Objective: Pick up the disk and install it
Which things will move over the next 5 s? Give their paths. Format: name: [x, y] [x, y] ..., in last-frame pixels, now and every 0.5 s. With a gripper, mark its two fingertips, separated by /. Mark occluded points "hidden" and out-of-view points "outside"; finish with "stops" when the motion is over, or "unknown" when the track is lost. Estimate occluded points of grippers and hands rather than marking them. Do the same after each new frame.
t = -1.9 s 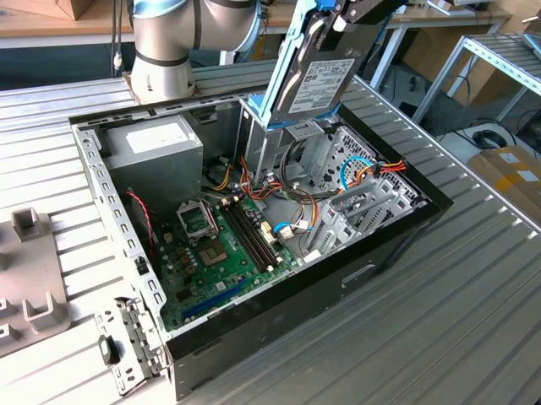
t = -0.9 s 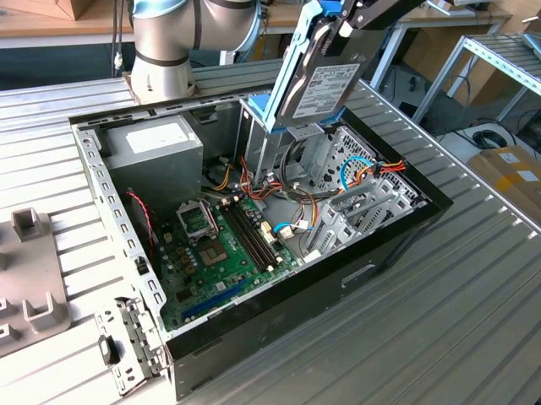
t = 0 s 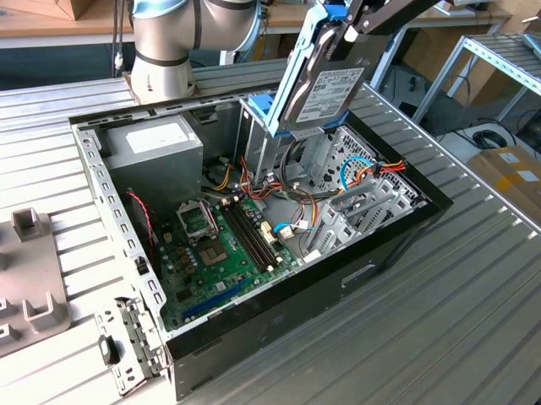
hard disk in blue caddy: [331, 71] [334, 73] [336, 76] [339, 78] [340, 80] [342, 82] [344, 85] [347, 87] [349, 90] [352, 93] [354, 95]
gripper: [323, 39]/[337, 58] [326, 42]/[340, 61] [328, 44]/[342, 63] [330, 47]/[345, 66] [332, 49]/[347, 68] [334, 50]/[349, 69] [336, 52]/[351, 72] [338, 55]/[353, 74] [341, 58]/[356, 77] [343, 60]/[358, 80] [345, 62]/[360, 81]

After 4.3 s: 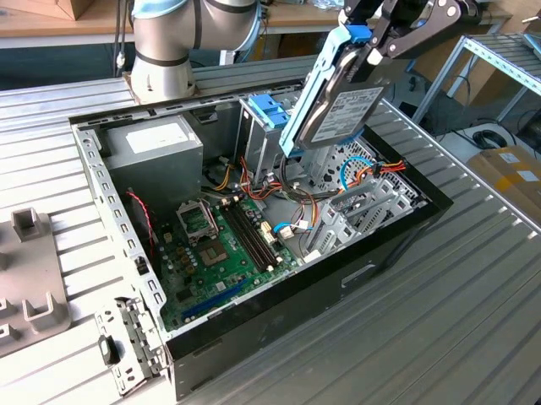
hard disk in blue caddy: [351, 92] [353, 94] [355, 97] [357, 99] [359, 102] [361, 104] [364, 107] [366, 110] [370, 114] [373, 117] [374, 119]
gripper: [342, 59]/[357, 78] [344, 61]/[359, 81] [346, 63]/[362, 83] [349, 66]/[364, 86] [352, 69]/[367, 89] [354, 72]/[370, 92] [357, 74]/[373, 95] [359, 77]/[375, 98] [363, 80]/[379, 101] [366, 83]/[382, 104] [367, 85]/[383, 106]

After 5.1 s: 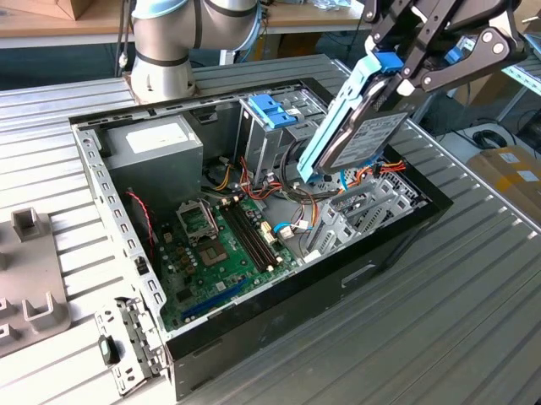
hard disk in blue caddy: [374, 120] [376, 124] [377, 129] [378, 133] [380, 135] [380, 137] [380, 139] [379, 140] stops
gripper: [367, 85]/[384, 107] [368, 88]/[384, 109] [370, 94]/[387, 115] [377, 101]/[394, 121] [379, 103]/[397, 123] [381, 104]/[400, 124] [382, 107]/[400, 126] [382, 110]/[400, 129] [382, 112]/[400, 132] stops

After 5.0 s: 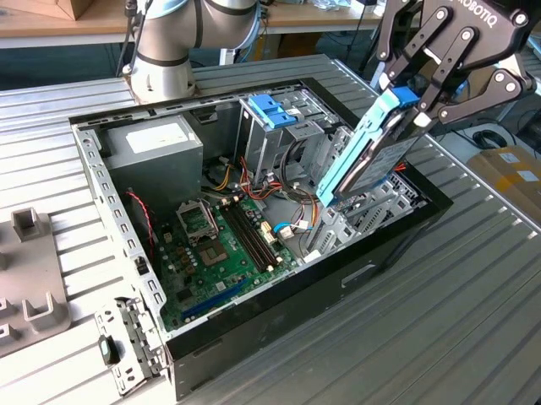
hard disk in blue caddy: [380, 144] [381, 145] [382, 145] [385, 145] [389, 144] [393, 144] [398, 142] [402, 142] [407, 141] [411, 140] [416, 140]
gripper: [382, 115]/[400, 135] [383, 116]/[401, 135] [386, 116]/[404, 135] [389, 115]/[407, 134] [393, 115]/[410, 134] [398, 114]/[415, 132] [403, 113]/[420, 131] [407, 112]/[425, 130] [411, 112]/[428, 130] [417, 111]/[434, 128] [421, 111]/[438, 127]

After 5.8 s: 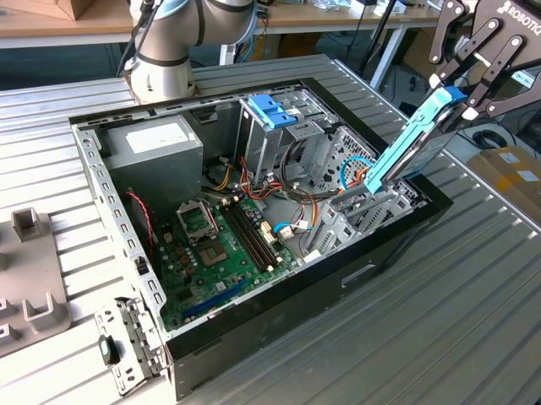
hard disk in blue caddy: [423, 138] [426, 138] [429, 138] [432, 137] [435, 136] [439, 136] stops
gripper: [428, 110]/[445, 126] [432, 109]/[449, 125] [436, 109]/[452, 125] [439, 108]/[456, 124] [443, 108]/[459, 124] [446, 108]/[462, 123] stops

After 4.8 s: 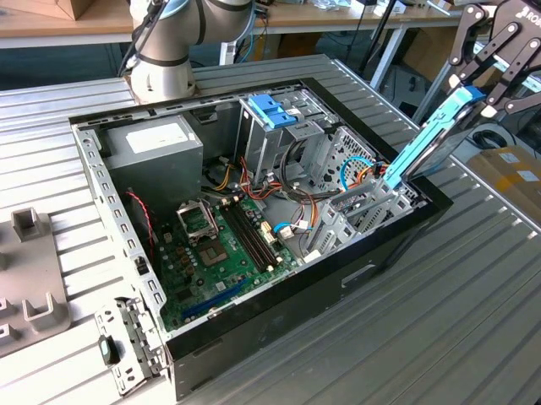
hard disk in blue caddy: [441, 136] [438, 137] [435, 138] [434, 138] [433, 138] [432, 139] [430, 140] [427, 141] [422, 143] [417, 145] [413, 147]
gripper: [448, 107]/[465, 123] [446, 108]/[462, 124] [443, 109]/[459, 125] [441, 109]/[458, 125] [441, 110]/[457, 125] [439, 110]/[456, 126] [437, 111]/[453, 127] [434, 113]/[451, 129] [431, 114]/[447, 130] [425, 116]/[442, 132] [421, 118]/[438, 134]

